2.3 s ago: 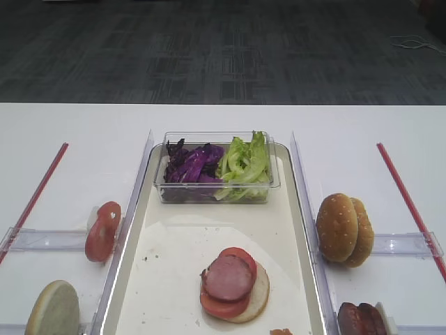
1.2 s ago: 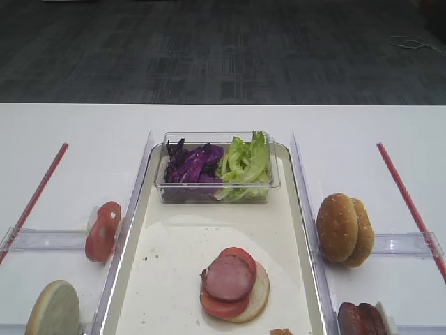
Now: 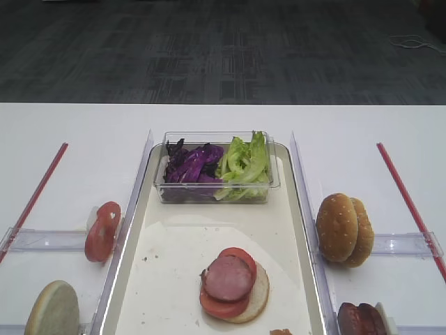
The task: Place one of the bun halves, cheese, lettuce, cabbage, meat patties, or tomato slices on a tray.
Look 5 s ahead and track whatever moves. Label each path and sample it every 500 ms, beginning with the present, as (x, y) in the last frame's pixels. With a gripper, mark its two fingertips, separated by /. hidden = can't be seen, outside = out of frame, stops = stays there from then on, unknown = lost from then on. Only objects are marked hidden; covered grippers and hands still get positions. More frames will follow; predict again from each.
robot's left gripper: outside outside outside (4, 61)/(43, 57) (53, 78)/(90, 78) (142, 107)/(175, 109) (171, 133)/(202, 134) (178, 157)/(206, 159) (185, 172)/(210, 174) (189, 174)/(208, 175) (191, 178)/(207, 179)

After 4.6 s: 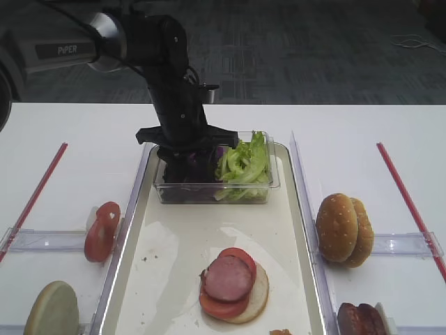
purple cabbage strip: (193, 170) hidden hidden hidden (202, 135) (199, 141) (210, 154) (217, 201) (218, 244) (218, 265) (220, 273)
robot's left gripper: (190, 177)/(209, 178) (192, 178)/(205, 179) (193, 177)/(203, 178) (200, 159)/(209, 159) (201, 141)/(211, 141) (193, 138)/(203, 138) (209, 150)/(220, 151) (215, 197)/(228, 200) (217, 259)/(230, 266) (216, 267)/(228, 274) (221, 282)/(234, 290)

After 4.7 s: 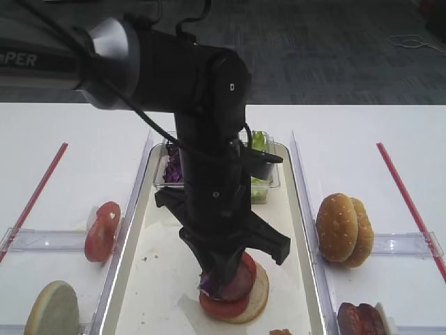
purple cabbage strip: (218, 269) (222, 276) (222, 278) (222, 277) (224, 285) stops
robot's left gripper: (216, 275)/(229, 282) (222, 283)/(234, 290) (221, 283)/(234, 290) (219, 281)/(232, 289) (212, 277)/(240, 293) (210, 276)/(241, 294) (219, 250)/(250, 265) (191, 218)/(221, 227) (150, 186)/(180, 190) (88, 177)/(120, 179) (8, 176)/(43, 174)

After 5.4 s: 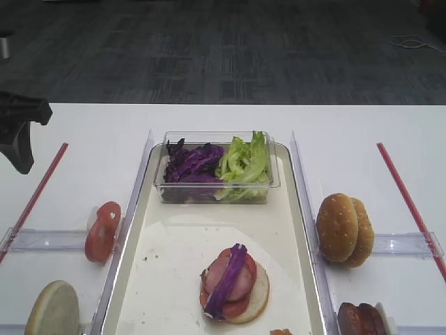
robot's left gripper: outside/(20, 167) outside outside outside stops

